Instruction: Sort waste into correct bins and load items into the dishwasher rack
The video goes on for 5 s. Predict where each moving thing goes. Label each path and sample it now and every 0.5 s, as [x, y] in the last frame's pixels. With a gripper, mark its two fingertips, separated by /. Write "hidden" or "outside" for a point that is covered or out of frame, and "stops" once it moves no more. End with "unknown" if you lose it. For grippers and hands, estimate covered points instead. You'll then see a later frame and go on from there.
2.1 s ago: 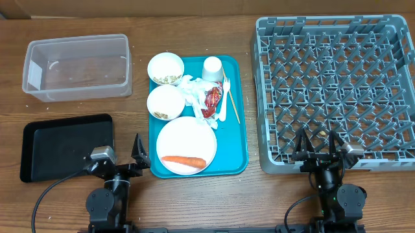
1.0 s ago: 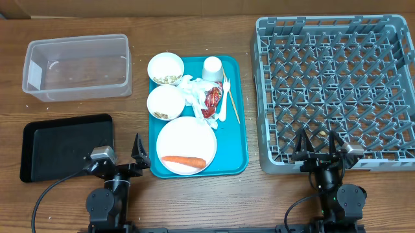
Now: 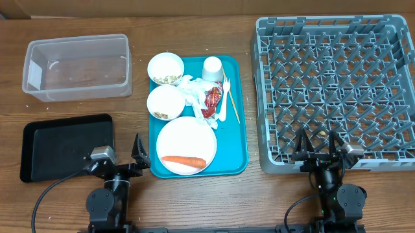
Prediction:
robot's left gripper: [106, 140]/[138, 135] [138, 139]/[160, 142] [147, 139]/[169, 148] [148, 133]/[175, 136] [184, 132]/[208, 135] [164, 167]/[183, 139] [175, 169]/[189, 139] [182, 170]/[194, 142] [183, 171]/[195, 144] [185, 168]/[193, 148] [189, 159]/[191, 155]

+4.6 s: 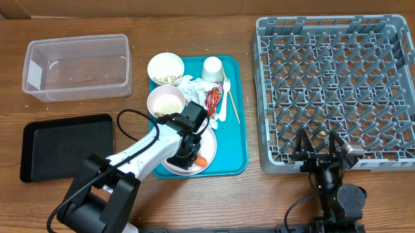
orange carrot: [187, 157] [184, 157] [136, 137] [81, 144] [76, 153] stops
pale pink bowl: [166, 102] [166, 102] [166, 102] [166, 102] [166, 102] [166, 102] [166, 102] [166, 102] [164, 102] [160, 104] [156, 103]
robot's left gripper: [188, 161]/[191, 155] [187, 159]/[189, 155] [139, 135]/[141, 130] [75, 148]/[76, 143] [75, 163]/[82, 133] [85, 133]/[101, 102] [161, 99]/[191, 88] [166, 103]/[189, 102] [172, 108]/[183, 108] [176, 109]/[176, 109] [179, 98]/[179, 98]

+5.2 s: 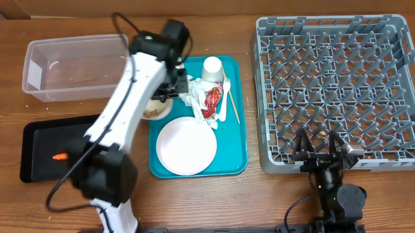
pale pink bowl: [154, 102] [107, 102] [95, 118] [81, 124] [81, 119] [81, 118] [99, 113] [142, 105] [161, 103] [166, 104] [166, 104]
robot's left gripper: [171, 96]/[172, 96] [116, 88]/[116, 88] [93, 106]/[94, 106] [70, 120]/[70, 120] [64, 113]/[64, 112] [65, 114]/[65, 114] [86, 106]/[86, 106] [155, 94]/[155, 94] [177, 99]/[184, 98] [168, 78]/[196, 76] [168, 69]/[197, 72]

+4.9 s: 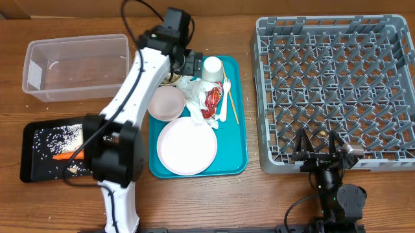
white bowl: [165, 69] [165, 69] [165, 69] [159, 72] [127, 84] [94, 96] [72, 109] [87, 125] [83, 124] [78, 123] [77, 121]
robot's left gripper: [167, 67]/[197, 69] [170, 72]/[194, 75] [174, 75]/[183, 77] [179, 76]/[180, 76] [186, 67]/[186, 67] [151, 72]/[151, 72] [76, 92]/[76, 92] [90, 110]/[90, 110] [72, 121]/[72, 121] [62, 122]/[61, 122] [71, 118]/[71, 118]

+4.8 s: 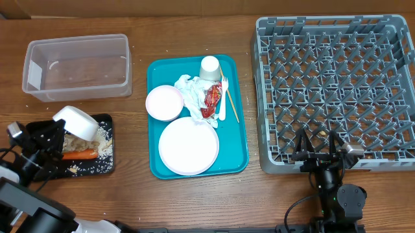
white bowl: [76, 123] [78, 118] [80, 114] [82, 109] [101, 79] [142, 61] [162, 56] hidden hidden hidden hidden
robot's left gripper: [65, 121]/[65, 121] [67, 116]/[67, 115] [69, 113]/[69, 113] [71, 106]/[71, 106] [95, 82]/[95, 82] [155, 64]/[155, 64] [178, 47]/[178, 47] [169, 63]/[184, 62] [163, 68]/[187, 67] [193, 82]/[224, 85] [192, 83]/[218, 87]

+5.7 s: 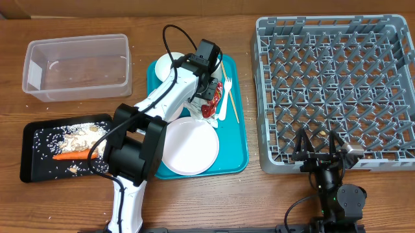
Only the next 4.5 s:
large crumpled white napkin: [194, 90] [194, 90] [188, 82] [134, 80] [79, 78] stops
robot's left gripper: [197, 88]/[205, 91] [198, 87]/[198, 87] [187, 76]/[187, 76] [103, 52]/[103, 51] [69, 74]/[94, 57] [140, 81]/[165, 72] [174, 112]/[203, 98] [188, 120]/[213, 106] [194, 119]/[205, 112] [193, 120]/[196, 118]

